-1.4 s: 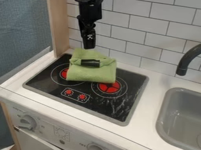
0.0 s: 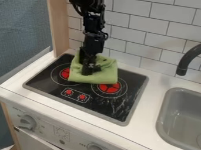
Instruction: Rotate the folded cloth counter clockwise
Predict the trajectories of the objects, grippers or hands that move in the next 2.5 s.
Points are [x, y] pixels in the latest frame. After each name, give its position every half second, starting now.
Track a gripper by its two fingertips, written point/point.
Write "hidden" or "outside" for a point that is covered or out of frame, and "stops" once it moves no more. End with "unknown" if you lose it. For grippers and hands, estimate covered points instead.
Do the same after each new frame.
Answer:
green folded cloth: [93, 68] [94, 70] [93, 73] [90, 75] [87, 76] [84, 77]
black robot gripper: [87, 75]/[83, 64] [92, 77]/[81, 68] [95, 80]/[78, 74] [93, 78]/[74, 74] [89, 73]/[70, 70] [87, 69]/[68, 66]

